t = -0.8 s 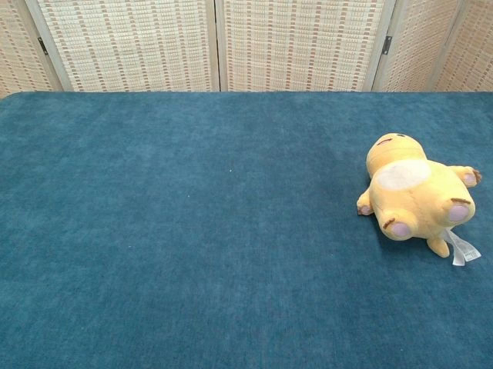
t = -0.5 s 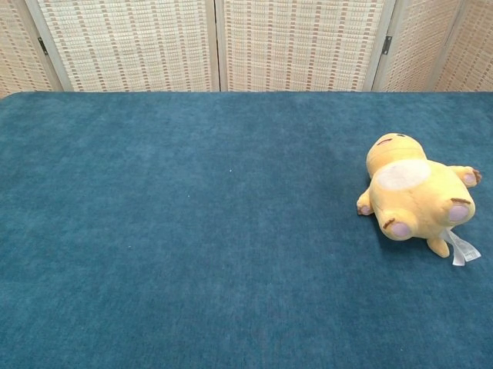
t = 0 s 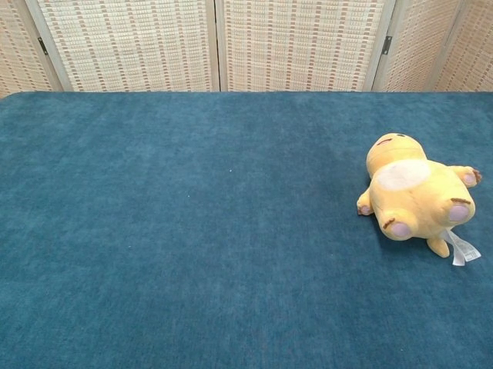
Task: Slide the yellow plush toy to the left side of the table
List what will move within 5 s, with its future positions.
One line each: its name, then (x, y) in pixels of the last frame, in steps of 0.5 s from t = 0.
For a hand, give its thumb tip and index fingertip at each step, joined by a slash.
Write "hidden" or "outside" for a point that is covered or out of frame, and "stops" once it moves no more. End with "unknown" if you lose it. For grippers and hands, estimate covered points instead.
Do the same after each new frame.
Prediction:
yellow plush toy: (418, 191) (414, 193) (377, 181) (277, 212) (236, 257) (244, 262) (249, 261) stops
left robot hand: outside outside outside outside outside outside outside outside (57, 270)/(133, 161) (130, 287)/(213, 185) (204, 315)/(288, 231)
right robot hand: outside (436, 224)/(390, 159) (401, 207)/(360, 149) (305, 234)/(257, 180) (269, 280)/(209, 227) (279, 288)/(211, 221) (321, 283)/(245, 196) (371, 277)/(290, 175) outside outside outside

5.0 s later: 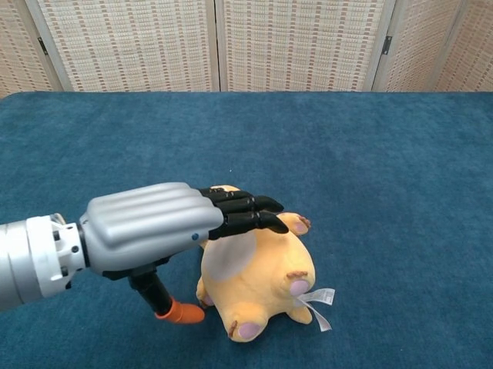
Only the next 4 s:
yellow plush toy: (252, 261) (260, 262) (249, 263) (163, 201) (65, 215) (59, 234) (56, 245) stops
left robot hand: (204, 315)/(288, 231) (219, 319)/(294, 246) (230, 292)/(278, 237) (136, 233)/(188, 170) (33, 248)/(89, 194) (26, 268)/(90, 197) (13, 271)/(72, 187) (0, 258)/(45, 170) outside

